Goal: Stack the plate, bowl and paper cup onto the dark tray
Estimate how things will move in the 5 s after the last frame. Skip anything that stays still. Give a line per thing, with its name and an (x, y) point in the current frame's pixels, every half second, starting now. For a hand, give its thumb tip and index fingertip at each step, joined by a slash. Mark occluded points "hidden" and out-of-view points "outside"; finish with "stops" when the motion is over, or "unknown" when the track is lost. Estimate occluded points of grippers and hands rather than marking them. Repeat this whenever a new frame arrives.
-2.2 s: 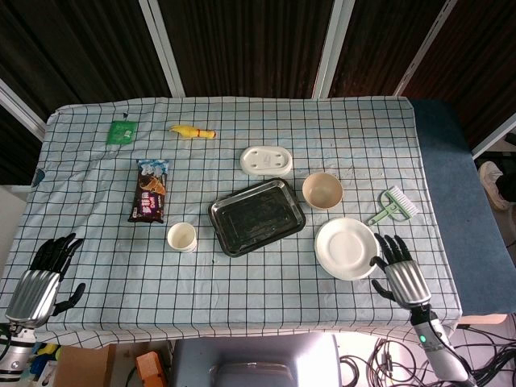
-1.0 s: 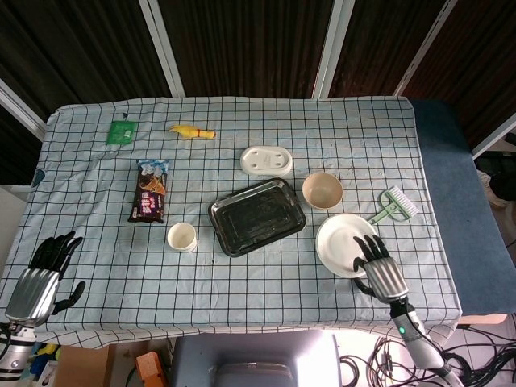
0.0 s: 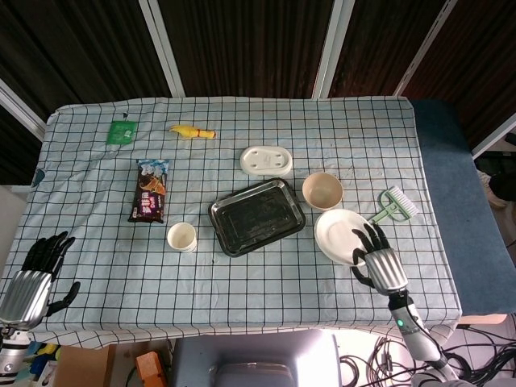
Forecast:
white paper plate: (344, 237) (327, 247) (299, 236) (256, 220) (252, 214) (256, 212) (261, 209) stops
right robot hand: (353, 268)/(356, 264) (347, 267)/(350, 263) (319, 255)/(321, 251) (272, 238)/(270, 232) (263, 233)/(259, 225) (268, 232)/(264, 224) (274, 231)/(270, 221) (275, 232)/(265, 212) (282, 233)/(265, 201) (316, 225)/(304, 192) (334, 218)/(329, 199)

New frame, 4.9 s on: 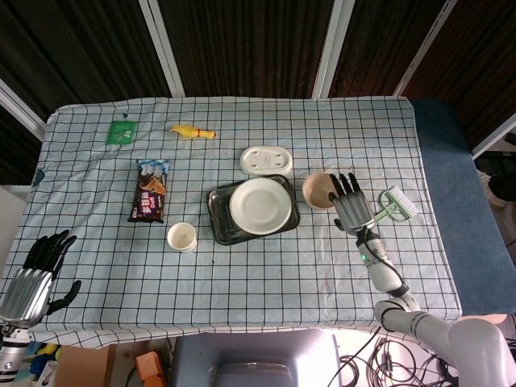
beige bowl: (322, 191) (323, 190) (313, 185) (271, 190) (264, 198) stops
white paper cup: (182, 237) (182, 237) (182, 237) (182, 237) (182, 237) (182, 237) (182, 237) (182, 237) (182, 237) (193, 235) (209, 216)
left robot hand: (79, 281)/(76, 237) (78, 282)/(74, 238) (77, 282)/(72, 238) (77, 282)/(73, 237) (73, 283)/(68, 238) (75, 283)/(69, 238) (76, 283)/(71, 239) (73, 284)/(68, 239) (66, 284)/(59, 239) stops
right robot hand: (335, 220)/(331, 198) (327, 212)/(325, 201) (312, 207)/(310, 198) (274, 213)/(270, 202) (267, 221)/(263, 210) (275, 221)/(267, 202) (275, 225)/(265, 204) (241, 241)/(229, 216) (203, 251)/(189, 230) (197, 250)/(188, 235) (211, 231)/(204, 216)

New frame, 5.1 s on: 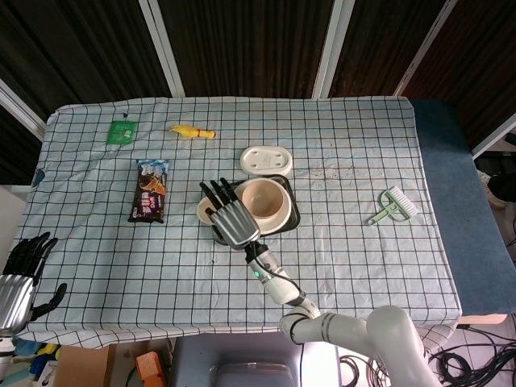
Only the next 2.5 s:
white paper cup: (213, 211) (240, 199) (263, 197) stops
right robot hand: (214, 227)/(207, 211) (243, 214)/(237, 199) (266, 210)/(261, 196) (291, 220)/(284, 195) (366, 249)/(358, 208) (418, 281)/(422, 239)

